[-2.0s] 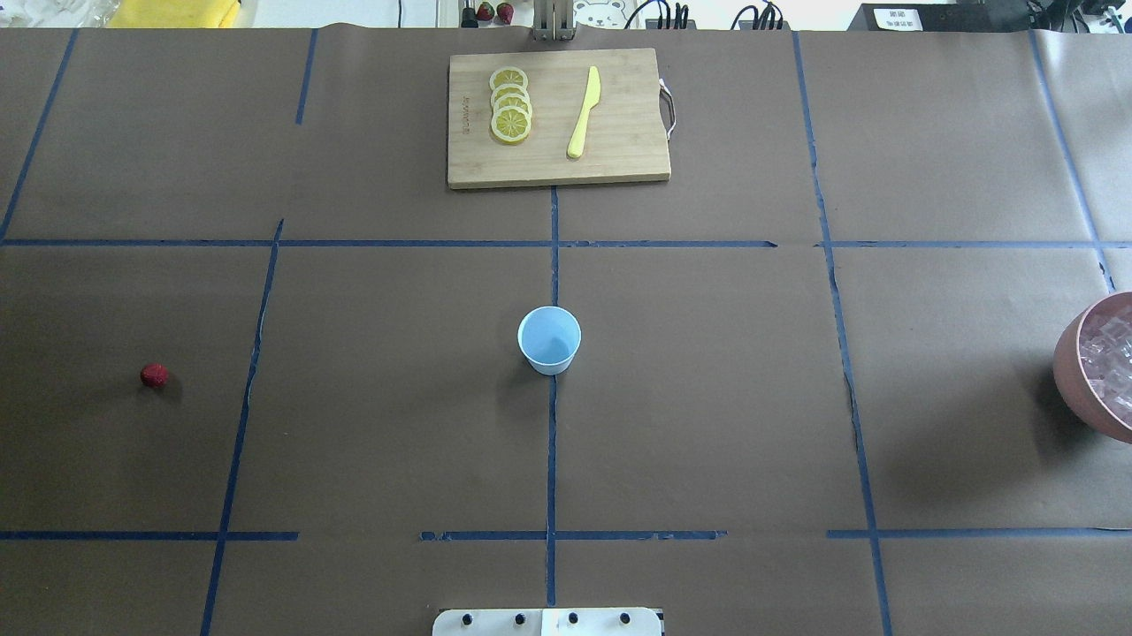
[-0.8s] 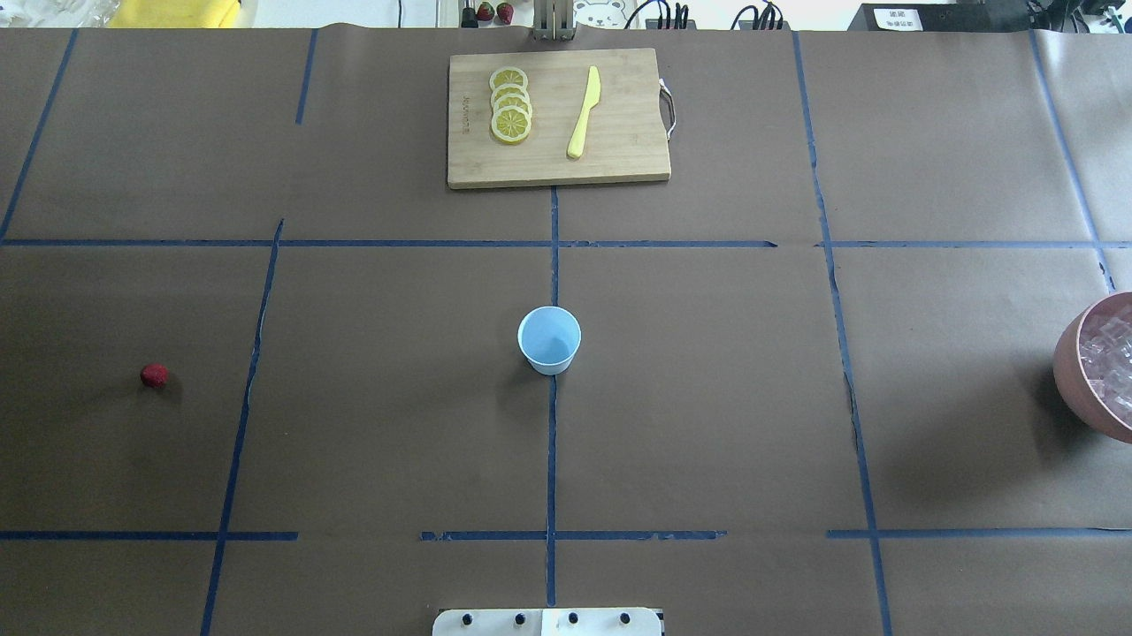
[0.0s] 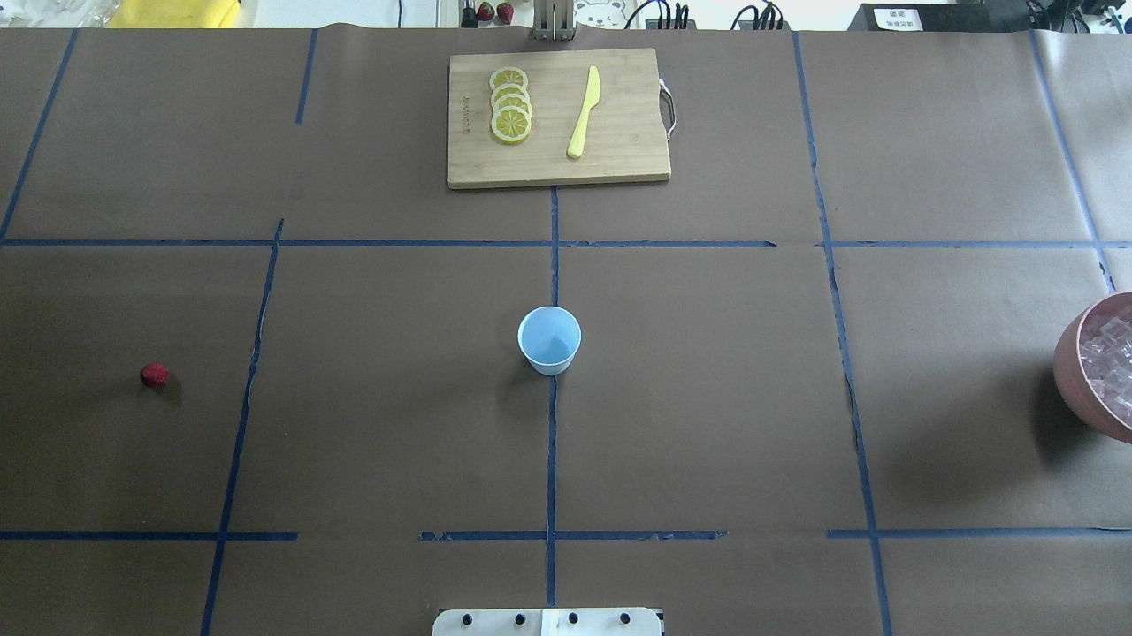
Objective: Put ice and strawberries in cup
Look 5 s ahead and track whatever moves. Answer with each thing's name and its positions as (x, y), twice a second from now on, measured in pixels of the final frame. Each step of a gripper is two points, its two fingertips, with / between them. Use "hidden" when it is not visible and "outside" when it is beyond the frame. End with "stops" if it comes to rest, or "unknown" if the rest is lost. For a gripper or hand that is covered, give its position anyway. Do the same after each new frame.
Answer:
clear ice cube: hidden hidden hidden hidden hidden hidden hidden (1091, 309) (961, 284) (751, 285) (610, 311)
robot's right gripper: outside (1125, 351)/outside (1127, 368)/outside (1125, 376)/outside (1125, 374)/outside outside outside (1127, 325)/outside (945, 267)/(961, 278) (746, 276)/(762, 288) (592, 306)/(608, 317)

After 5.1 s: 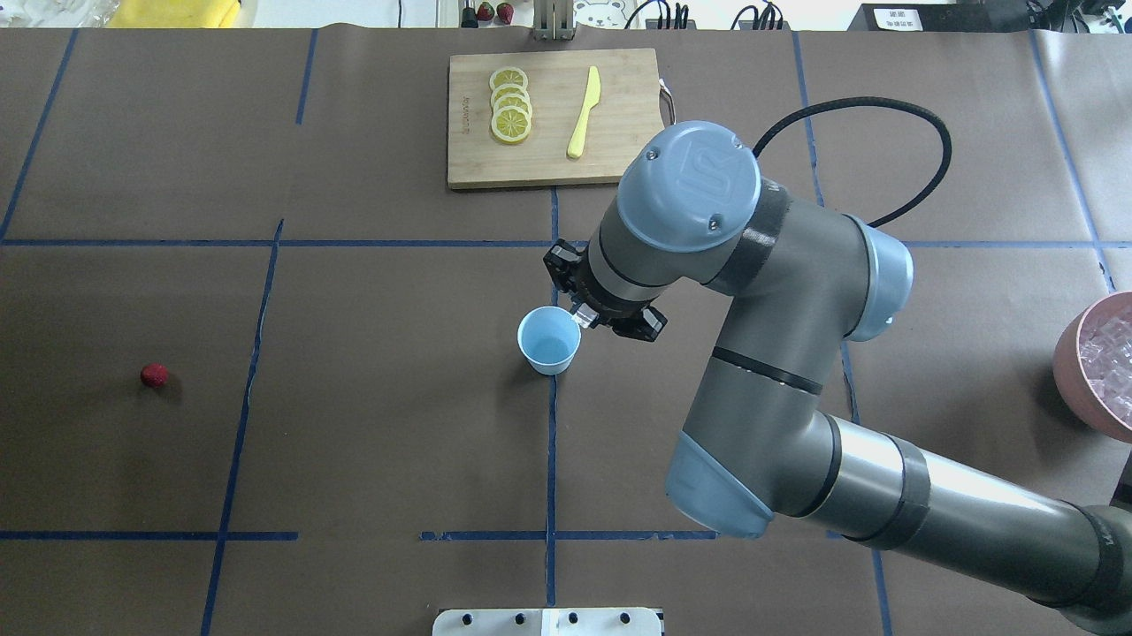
clear ice cube: (584, 316) (557, 316) (547, 341) stops
robot's right gripper: (579, 308)/(594, 320) (551, 306)/(566, 317) (540, 300)/(574, 326) (585, 274)/(636, 313) (808, 249)/(867, 278) (1049, 288)/(1121, 298) outside outside outside outside outside

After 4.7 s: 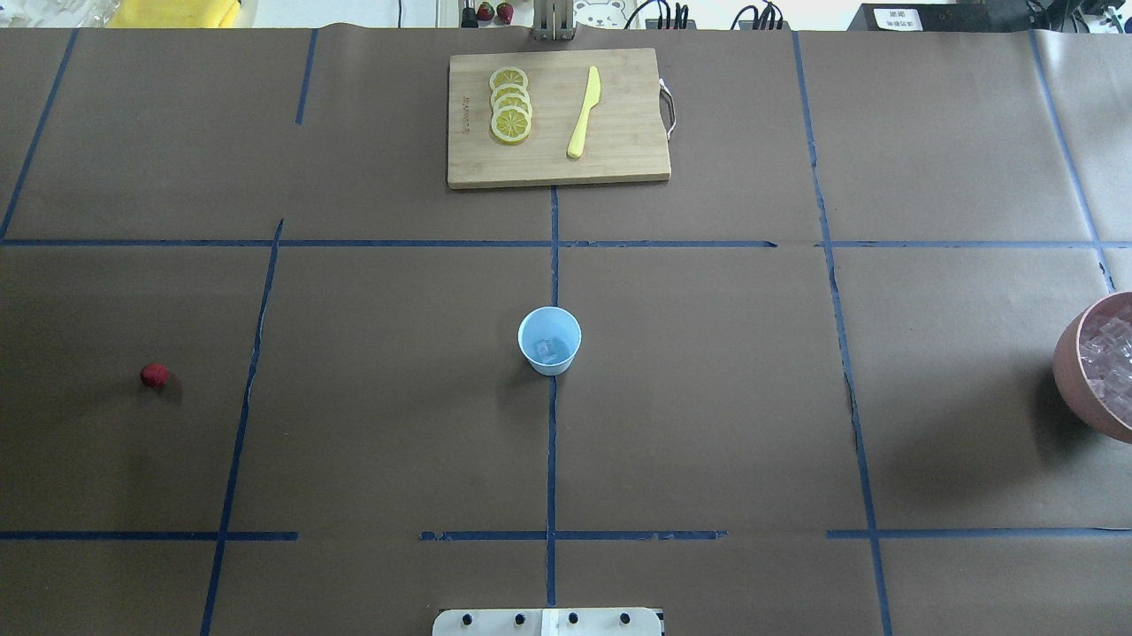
clear ice cube: hidden hidden hidden hidden hidden hidden (738, 271) (587, 311) (559, 319) (557, 339) (557, 348)
robot's right gripper: outside outside outside outside outside (1004, 242)/(1021, 250) (729, 264)/(746, 275) (575, 305)/(591, 316) (556, 312)/(574, 323) (538, 305)/(575, 329) (607, 268)/(654, 299)

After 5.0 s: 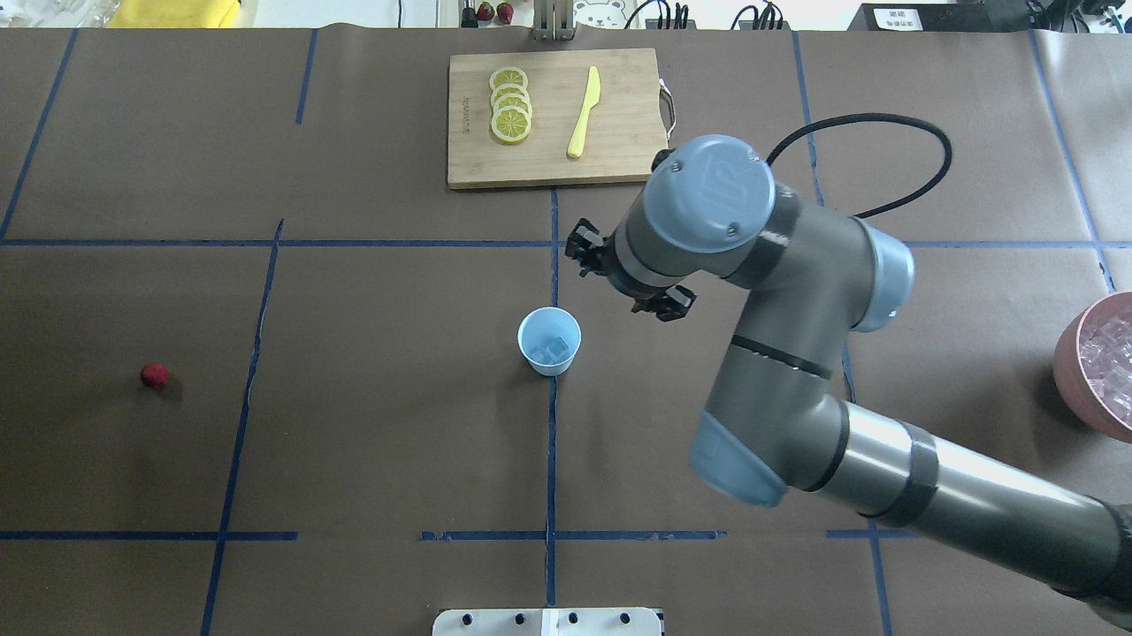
clear ice cube: hidden hidden hidden hidden hidden hidden hidden (1028, 277) (870, 286) (652, 298) (549, 302)
robot's right gripper: (593, 272)/(639, 304) (807, 246)/(865, 273) (1045, 285)/(1115, 293) (1097, 328)/outside (1107, 348)/outside (1116, 352)/outside outside (1097, 293)/(1114, 296) (852, 275)/(867, 283) (619, 294)/(635, 303) (541, 295)/(556, 304)

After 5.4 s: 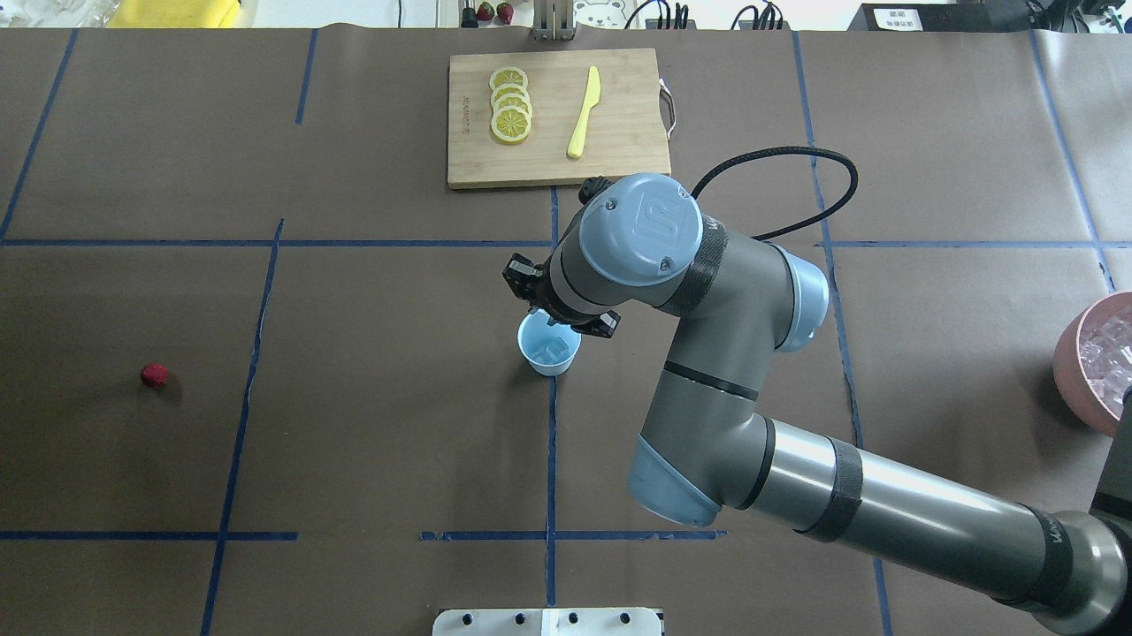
red strawberry: (154, 375) (154, 375) (154, 375) (154, 375) (154, 375) (154, 375) (160, 381) (246, 356) (432, 318) (521, 318) (535, 325)
clear ice cube: (543, 316) (550, 341) stops
robot's left gripper: outside outside outside (76, 327)/(147, 329) (110, 360)/(178, 363) (117, 371)/(180, 375) (146, 380)/(170, 381) (232, 360)/(253, 359) (421, 320)/(443, 315) (517, 323)/(539, 318) (525, 325)/(549, 320)
robot's right gripper: (536, 309)/(552, 318) (528, 310)/(565, 332) (612, 252)/(664, 286) (798, 199)/(863, 236) (824, 199)/(890, 234) (824, 199)/(890, 234) (827, 196)/(893, 231) (893, 178)/(958, 214) (969, 196)/(1036, 226) (979, 202)/(1046, 230) (979, 201)/(1046, 230)

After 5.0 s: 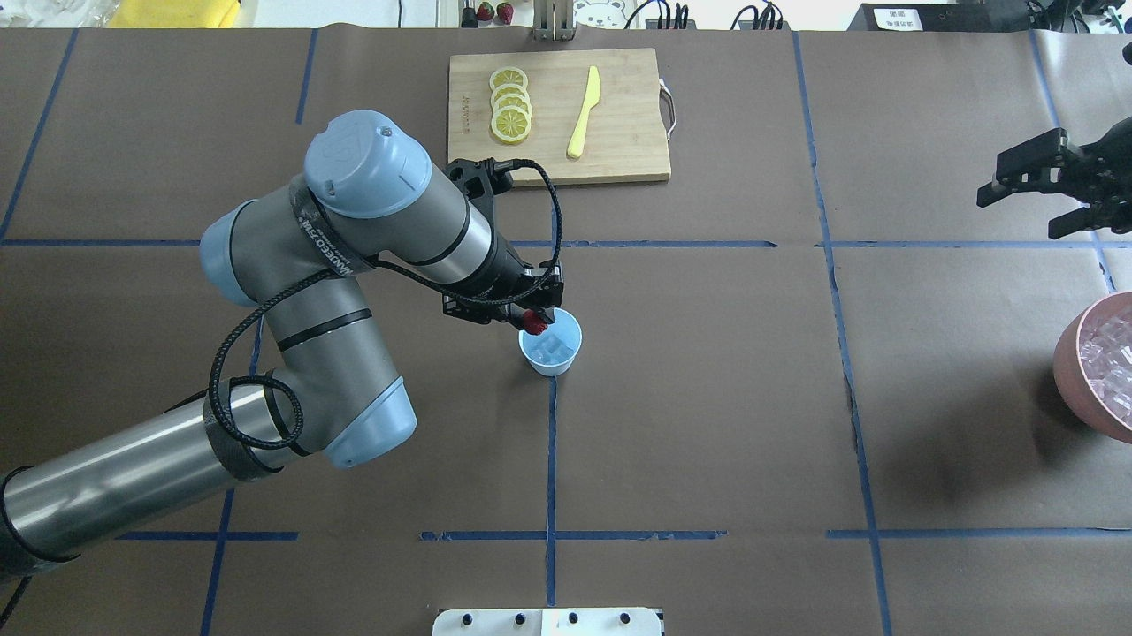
robot's left gripper: (525, 326)/(548, 320) (510, 319)/(565, 307) (410, 256)/(467, 242) (122, 170)/(171, 173) outside outside outside outside stops
robot's right gripper: (979, 201)/(1046, 230) (981, 201)/(1048, 230) (1020, 190)/(1088, 215) outside outside outside outside outside outside outside outside

